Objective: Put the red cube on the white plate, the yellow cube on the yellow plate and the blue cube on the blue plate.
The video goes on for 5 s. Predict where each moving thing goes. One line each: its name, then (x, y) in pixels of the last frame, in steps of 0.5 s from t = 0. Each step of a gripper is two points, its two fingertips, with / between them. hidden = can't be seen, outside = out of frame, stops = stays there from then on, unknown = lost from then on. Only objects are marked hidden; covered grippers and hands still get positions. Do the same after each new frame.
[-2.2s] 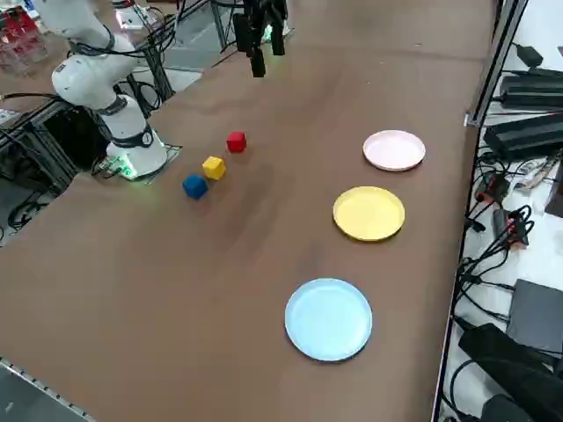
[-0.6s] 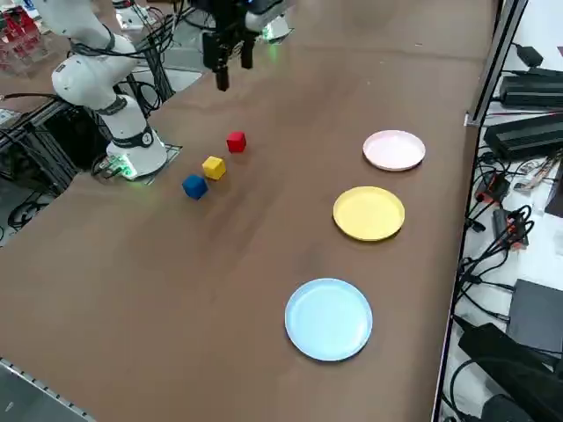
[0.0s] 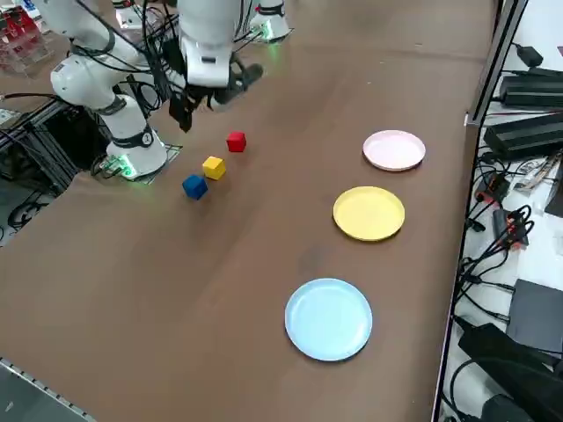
blue cube: (194, 186) (194, 186) (194, 186) (194, 186) (194, 186) (194, 186) (199, 186) (209, 184) (219, 183) (262, 201) (287, 249)
gripper: (185, 128)/(212, 107) (182, 154)/(206, 135) (183, 172)/(204, 153) (184, 186)/(204, 168) (185, 192)/(204, 174) (185, 195)/(205, 178) (185, 197)/(203, 181) (186, 192)/(201, 180) (210, 192)/(227, 178) (253, 211)/(271, 195) (295, 259)/(311, 240)

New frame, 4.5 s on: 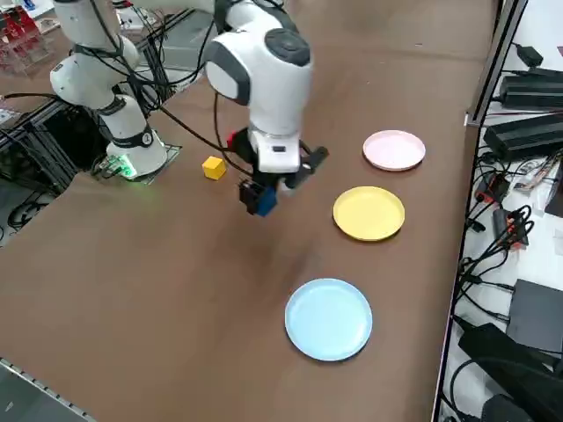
blue cube: (262, 201) (287, 249) (312, 296) (317, 303) (321, 309) (324, 315) stops
gripper: (253, 211)/(271, 195) (295, 259)/(311, 240) (303, 309)/(317, 287) (306, 318)/(319, 295) (314, 325)/(327, 302) (312, 320)/(330, 289) (307, 280)/(326, 249) (283, 176)/(302, 147) (259, 133)/(277, 109) (223, 137)/(238, 115) (208, 152)/(223, 131)

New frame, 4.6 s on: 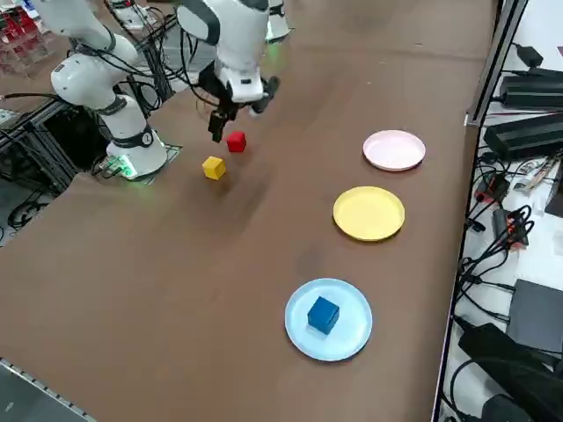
yellow cube: (214, 168) (214, 168) (214, 168) (214, 168) (214, 168) (214, 168) (229, 161) (249, 153) (288, 165) (333, 184) (367, 199)
gripper: (216, 140)/(231, 119) (209, 156)/(223, 135) (207, 171)/(220, 152) (211, 176)/(225, 158) (209, 174)/(223, 157) (202, 175)/(217, 158) (205, 174)/(216, 162) (229, 163)/(241, 150) (279, 156)/(291, 141) (332, 187)/(343, 170) (356, 212)/(365, 195)

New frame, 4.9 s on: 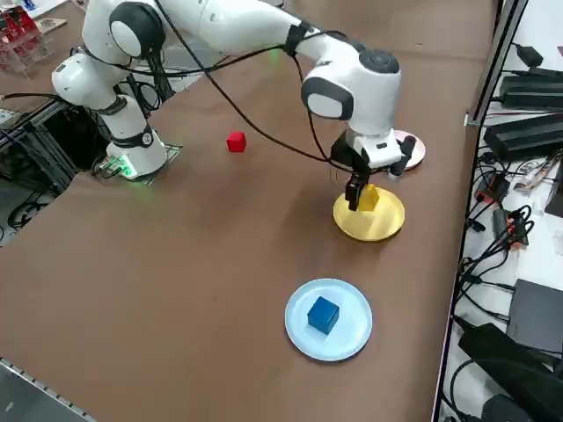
gripper: (353, 208)/(362, 191) (361, 216)/(369, 199) (362, 216)/(373, 192) (374, 199)/(385, 175) (352, 132)/(365, 108) (293, 96)/(308, 75) (265, 105)/(278, 85) (241, 122)/(250, 104) (235, 136)/(242, 119) (227, 144)/(234, 128) (227, 145)/(235, 129)

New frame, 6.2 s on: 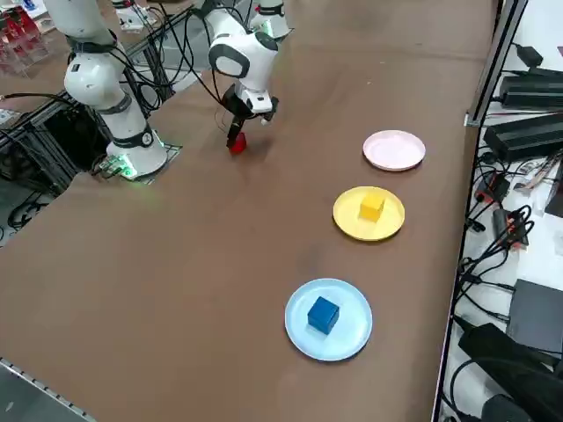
red cube: (237, 142) (241, 137) (245, 132) (290, 131) (335, 130) (380, 129) (384, 134) (385, 143) stops
gripper: (229, 147)/(237, 131) (229, 152)/(236, 139) (236, 142)/(244, 131) (278, 118)/(287, 106) (334, 130)/(341, 117) (370, 143)/(376, 129) (376, 148)/(382, 135) (378, 157)/(384, 143) (379, 156)/(386, 139) (378, 153)/(386, 134) (361, 127)/(370, 110)

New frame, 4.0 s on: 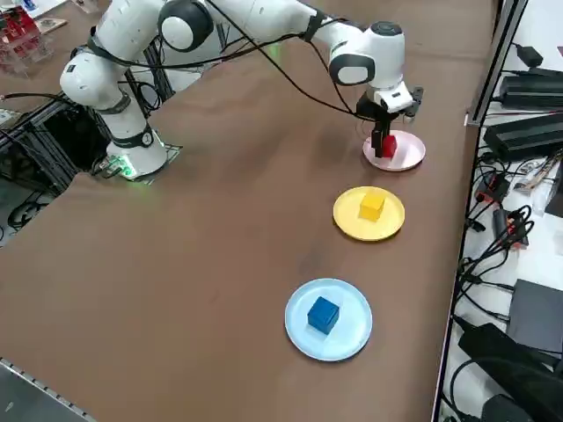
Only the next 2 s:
gripper: (379, 156)/(386, 139) (378, 153)/(386, 134) (361, 127)/(370, 110) (330, 91)/(344, 72) (262, 89)/(285, 65)

